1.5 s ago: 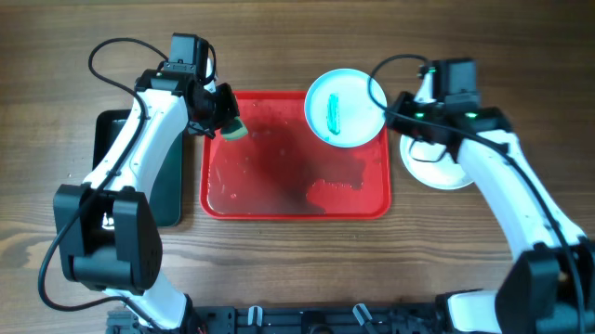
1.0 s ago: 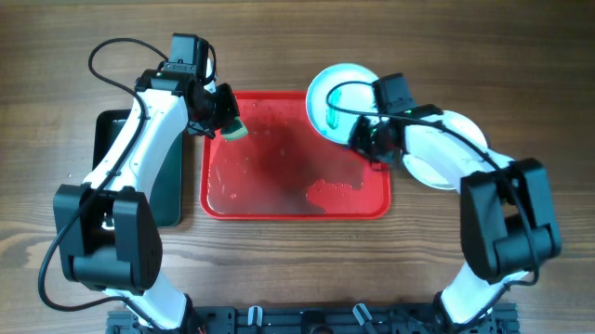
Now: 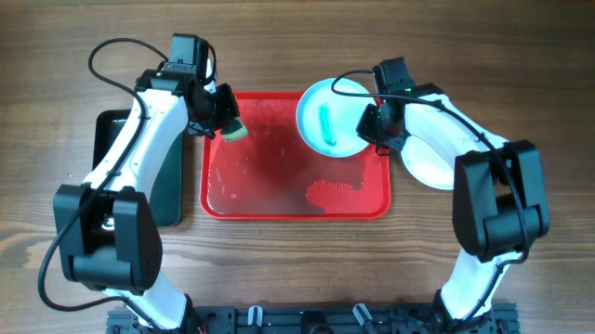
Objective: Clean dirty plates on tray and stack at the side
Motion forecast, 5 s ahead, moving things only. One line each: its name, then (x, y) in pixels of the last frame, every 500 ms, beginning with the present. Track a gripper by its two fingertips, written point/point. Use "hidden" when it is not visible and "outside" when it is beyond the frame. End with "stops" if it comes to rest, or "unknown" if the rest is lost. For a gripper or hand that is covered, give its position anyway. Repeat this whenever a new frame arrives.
light blue plate with green smear: (337, 118) (307, 135) (278, 151) (277, 148) (276, 146) (275, 151) (274, 157) (272, 161) (268, 162) (265, 164) (263, 167)
green and yellow sponge: (233, 129) (233, 129) (233, 129) (237, 134) (256, 148) (268, 154) (280, 160) (289, 162) (293, 155) (278, 158) (259, 162)
robot's left gripper: (231, 119)/(231, 119) (231, 119)/(231, 119) (231, 119)/(231, 119) (235, 123)/(235, 123) (254, 139)/(254, 139) (287, 148)/(287, 148) (250, 154)/(251, 154) (268, 136)/(269, 136) (292, 163)/(292, 163) (231, 164)/(232, 164) (298, 167)/(298, 167)
robot's right gripper: (370, 139)/(373, 140) (322, 150)/(336, 151) (317, 151)/(317, 151) (317, 152)/(317, 152) (316, 150)/(316, 150) (318, 150)/(318, 150) (313, 159)/(313, 159) (310, 160)/(310, 160) (306, 165)/(306, 165) stops

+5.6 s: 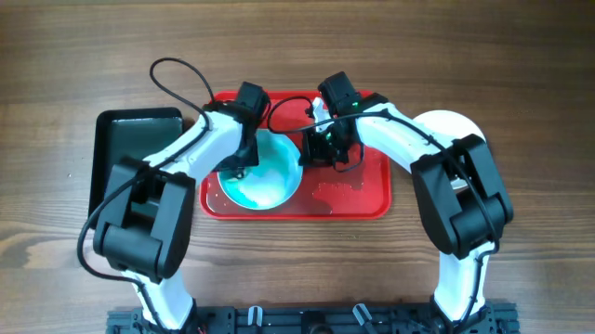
light blue plate with green smear: (260, 170) (259, 169) (258, 169) (257, 168) (267, 156) (269, 154) (267, 158) (296, 144) (340, 114) (351, 106) (351, 105)
green and yellow sponge: (236, 168) hidden hidden hidden (278, 139) (261, 136) (236, 131) (238, 124) stops
robot's left gripper: (232, 167)/(233, 167) (282, 194)/(282, 194) (288, 150)/(288, 150) (225, 162)/(225, 162) (300, 170)/(300, 170) (238, 137)/(238, 137) (234, 118)/(234, 118) (233, 112)/(233, 112) stops
robot's right gripper: (302, 164)/(302, 164) (306, 163)/(307, 163) (308, 159)/(308, 159) (299, 163)/(299, 163) (309, 158)/(309, 158) (306, 161)/(306, 161) (303, 152)/(307, 153) (342, 135)/(342, 135) (366, 115)/(366, 115) (370, 102)/(371, 102) (370, 102)/(370, 102)

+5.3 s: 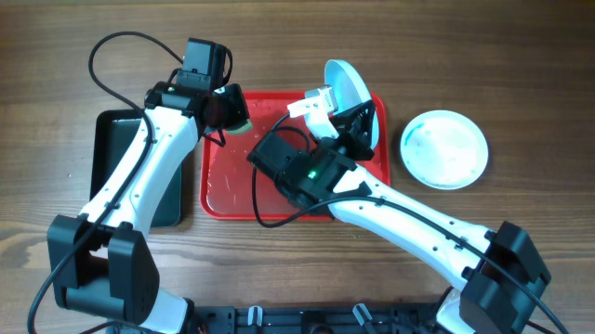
light blue plate with green smear: (351, 105) (357, 112) (363, 119) (442, 148) stops
green and yellow sponge: (238, 124) (238, 124) (238, 124) (232, 128) (193, 149) (139, 180) (136, 179) (131, 176) stops
robot's left gripper: (233, 112)/(233, 112) (233, 112)/(233, 112) (233, 112)/(233, 112) (233, 112)/(233, 112) (171, 141)/(172, 141) (130, 179)/(138, 173) (88, 125)/(132, 92) stops
robot's right gripper: (370, 102)/(370, 102) (361, 109)/(362, 108) (416, 121)/(416, 121) (476, 167)/(486, 176) (389, 121)/(421, 130) (356, 130)/(391, 131) (380, 82)/(423, 83) (448, 85)/(520, 88) (410, 116)/(468, 98) (388, 181)/(439, 159) (387, 186)/(436, 166)

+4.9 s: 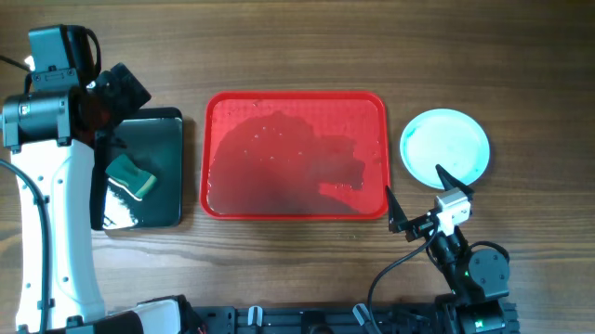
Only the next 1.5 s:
robot's left gripper: (89, 125)/(134, 92) (83, 124)/(129, 90) (138, 158)/(181, 146) (152, 179)/(199, 175)

